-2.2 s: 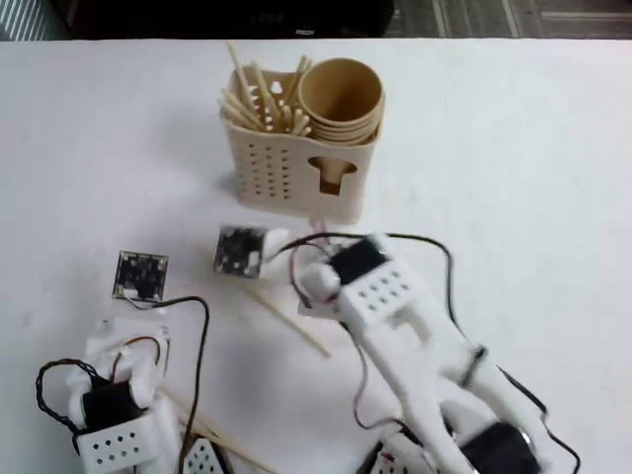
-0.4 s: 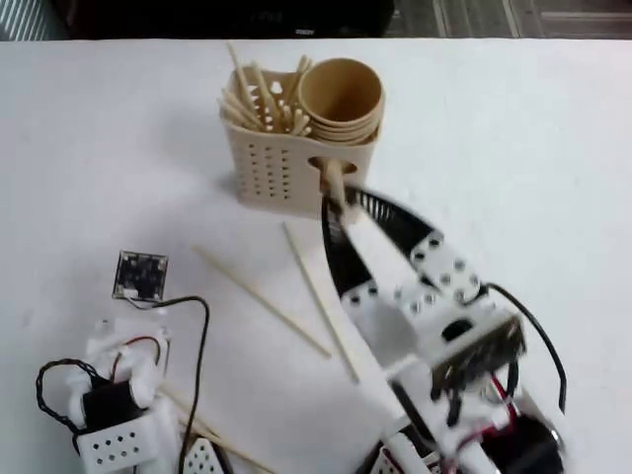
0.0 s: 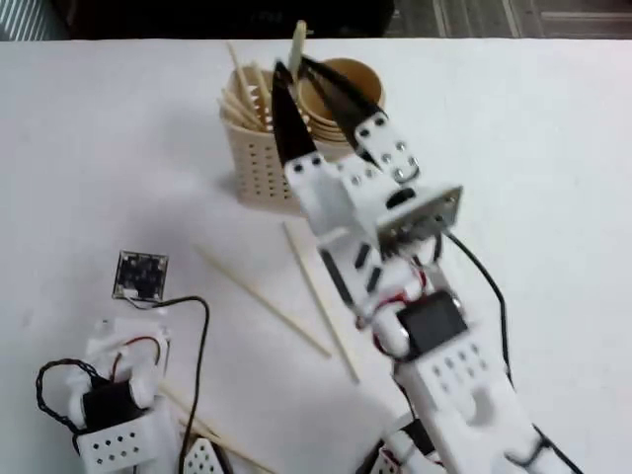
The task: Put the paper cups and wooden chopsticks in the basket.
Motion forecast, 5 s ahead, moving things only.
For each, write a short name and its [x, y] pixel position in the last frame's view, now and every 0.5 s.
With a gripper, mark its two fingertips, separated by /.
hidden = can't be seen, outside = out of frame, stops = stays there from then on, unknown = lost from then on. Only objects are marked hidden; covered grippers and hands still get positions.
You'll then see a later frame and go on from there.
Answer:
wooden chopstick: [294, 71] [268, 81] [249, 136] stops
wooden chopstick: [262, 300] [262, 300] [262, 300] [262, 300] [262, 300] [262, 300] [259, 302] [247, 311] [235, 317] [219, 309] [203, 300]
left gripper: [138, 341]/[158, 341] [138, 341]/[158, 341] [138, 341]/[158, 341] [123, 335]/[144, 335] [144, 315]/[170, 316] [172, 291]/[206, 294] [199, 273]/[235, 277] [213, 281]/[236, 282] [222, 286]/[234, 285] [206, 280]/[218, 278] [190, 273]/[201, 271]
right gripper: [279, 61]/[301, 56] [252, 59]/[267, 53] [274, 130]/[305, 110] [302, 216]/[332, 201] [325, 225]/[354, 215] [345, 215]/[373, 210] [361, 208]/[389, 206] [361, 209]/[389, 207] [357, 216]/[385, 213] [337, 242]/[365, 235] [316, 268]/[345, 257]

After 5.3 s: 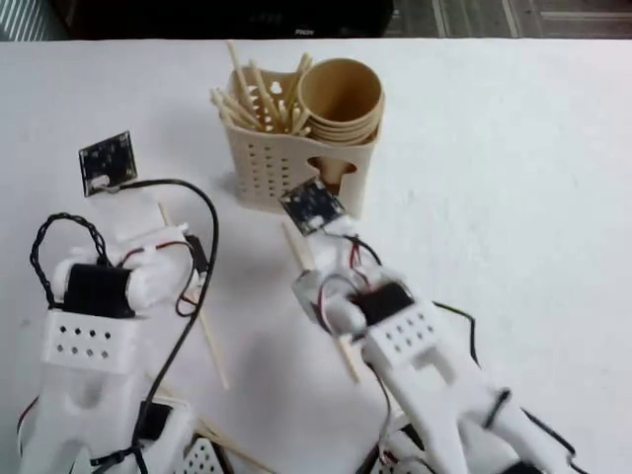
wooden chopstick: [194, 295] [182, 250] [170, 204] [163, 99] [214, 75] [269, 105] [271, 128] [271, 128] [271, 128] [271, 128] hidden
wooden chopstick: [322, 302] [320, 303] [318, 304] [315, 304] [315, 304] [315, 304] [315, 307] [300, 284] [271, 192] [256, 87] [258, 64]
left gripper: [181, 270]/[192, 267] [170, 231]/[181, 227] [159, 192]/[170, 187] [146, 86]/[160, 79] [200, 57]/[215, 54] [246, 53]/[283, 59] [214, 63]/[263, 66] [137, 144]/[179, 136] [115, 211]/[151, 196] [129, 241]/[160, 224] [133, 244]/[161, 227]
right gripper: [304, 283]/[333, 271] [301, 290]/[327, 277] [298, 296]/[322, 283] [302, 292]/[313, 286] [302, 292]/[313, 286] [302, 292]/[313, 286] [301, 295]/[312, 289] [287, 274]/[298, 267] [261, 190]/[275, 185] [243, 74]/[261, 70] [244, 40]/[265, 33]

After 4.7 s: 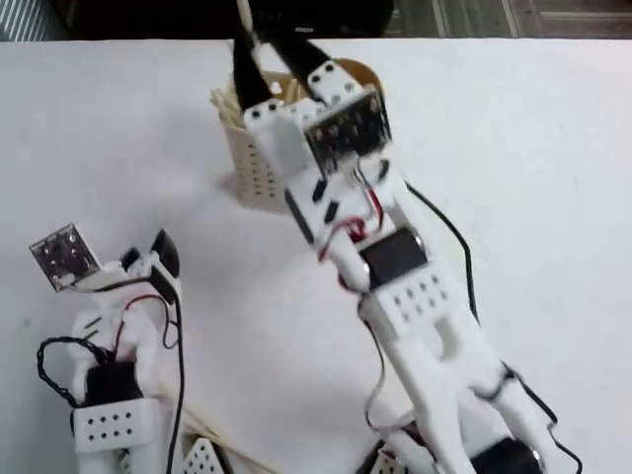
wooden chopstick: [257, 54] [259, 70] [267, 126] stops
wooden chopstick: [197, 417] [197, 417] [197, 417] [197, 417] [197, 417] [197, 417] [197, 417] [196, 413] [192, 411] [201, 393] [236, 347]
wooden chopstick: [209, 435] [209, 435] [209, 435] [209, 435] [209, 435] [209, 435] [209, 435] [201, 430] [197, 425] [202, 402] [231, 349]
left gripper: [134, 247]/[163, 229] [132, 243]/[160, 226] [130, 240]/[157, 224] [102, 248]/[127, 227] [51, 260]/[70, 232] stops
right gripper: [240, 30]/[260, 27] [247, 48]/[268, 38] [260, 64]/[288, 49] [263, 178]/[291, 160] [249, 348]/[267, 328] [233, 435]/[240, 408] [217, 449]/[224, 423] [217, 446]/[223, 423] [204, 432]/[209, 421] [212, 412]/[218, 402] [242, 364]/[250, 356]

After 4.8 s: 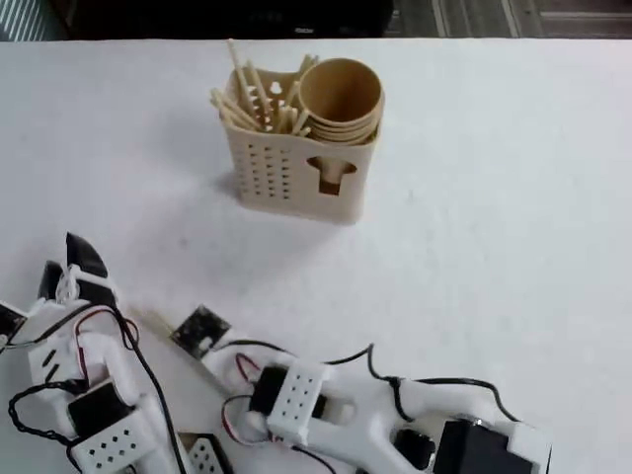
wooden chopstick: [214, 365] [269, 320] [269, 306] [260, 294] [263, 285] [266, 271] [262, 255] [258, 238] [263, 158] [269, 77] [266, 63]
wooden chopstick: [209, 368] [264, 321] [265, 308] [257, 297] [260, 286] [264, 272] [262, 255] [260, 238] [266, 159] [271, 81] [278, 92]
right gripper: [223, 383]/[230, 374] [271, 336]/[279, 328] [270, 320]/[279, 311] [257, 301]/[266, 293] [257, 287]/[266, 279] [261, 275]/[271, 268] [260, 262]/[270, 255] [259, 249]/[270, 242] [259, 149]/[273, 145] [260, 50]/[277, 49] [277, 73]/[291, 72]

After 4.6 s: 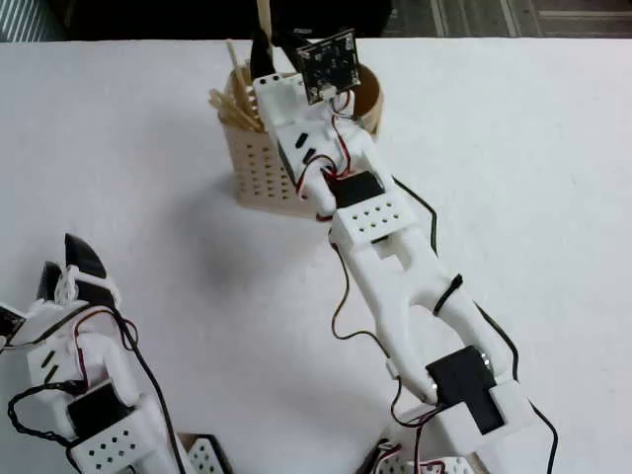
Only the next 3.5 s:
wooden chopstick: [273, 65] [279, 99] [283, 118] stops
left gripper: [47, 261]/[65, 233] [47, 261]/[65, 233] [74, 254]/[95, 231] [141, 238]/[169, 225] [180, 249]/[212, 245] [191, 300]/[220, 301] [193, 329]/[215, 331] [193, 333]/[209, 336]
right gripper: [260, 30]/[278, 30] [281, 84]/[295, 82] [310, 142]/[320, 140] [350, 207]/[358, 206] [366, 251]/[374, 250] [368, 303]/[377, 301] [369, 332]/[378, 329] [369, 334]/[378, 331]

